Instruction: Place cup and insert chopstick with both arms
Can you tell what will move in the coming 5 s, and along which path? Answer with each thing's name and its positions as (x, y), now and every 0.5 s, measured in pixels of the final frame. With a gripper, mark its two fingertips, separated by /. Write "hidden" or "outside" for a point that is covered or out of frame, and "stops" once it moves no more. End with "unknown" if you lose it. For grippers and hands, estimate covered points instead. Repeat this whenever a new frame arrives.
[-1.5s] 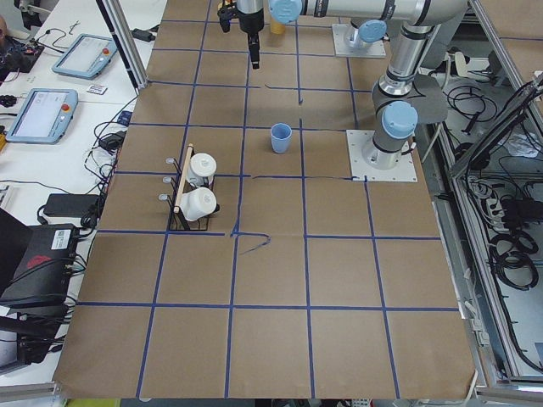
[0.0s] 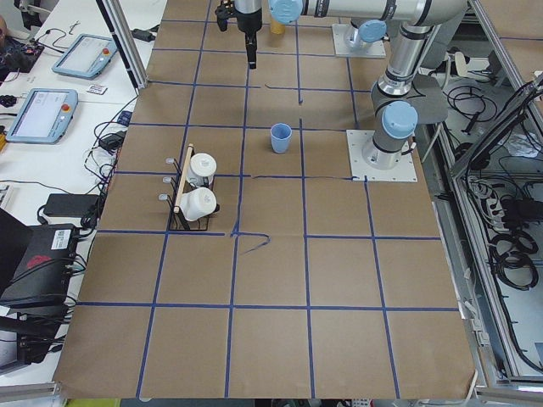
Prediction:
left gripper: (253, 69)/(252, 65) (253, 69)/(253, 66) (254, 70)/(253, 66) (254, 70)/(254, 66) (254, 70)/(254, 66) (254, 70)/(254, 66) (258, 85)/(258, 81) (262, 101)/(262, 96) (267, 113)/(267, 108) (274, 121)/(274, 116) (282, 129)/(281, 124)

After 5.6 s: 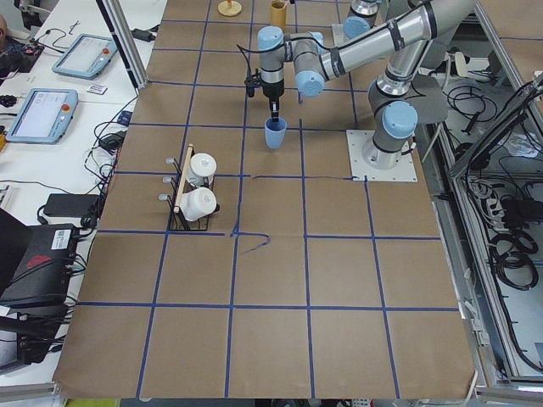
light blue cup: (275, 133) (272, 112) (269, 91) (267, 75) stops
left gripper: (275, 123)/(275, 120) (271, 102)/(272, 99) (267, 81)/(268, 78) (265, 64)/(267, 61) (269, 62)/(271, 58) (268, 69)/(269, 66) (267, 77)/(268, 73) (266, 85)/(266, 80) (261, 78)/(261, 74) (257, 71)/(257, 67) (258, 68)/(258, 64)

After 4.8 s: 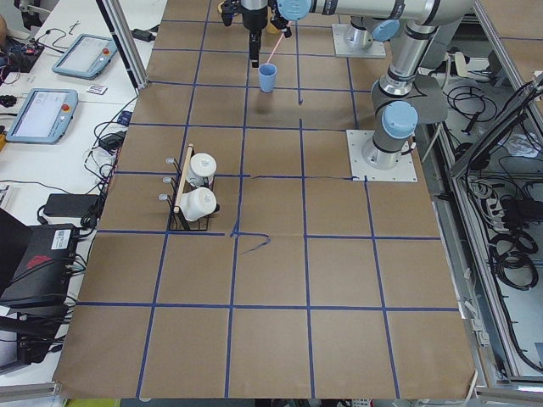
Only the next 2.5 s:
pink chopstick: (276, 47) (275, 53) (274, 60) (276, 65) stops
left gripper: (255, 68)/(255, 64) (263, 68)/(263, 64) (270, 68)/(270, 64) (273, 63)/(273, 59) (273, 58)/(273, 54) (270, 56)/(270, 52)
right gripper: (286, 36)/(289, 35) (284, 44)/(287, 42) (282, 51)/(286, 49) (273, 47)/(276, 46) (261, 41)/(265, 39) outside

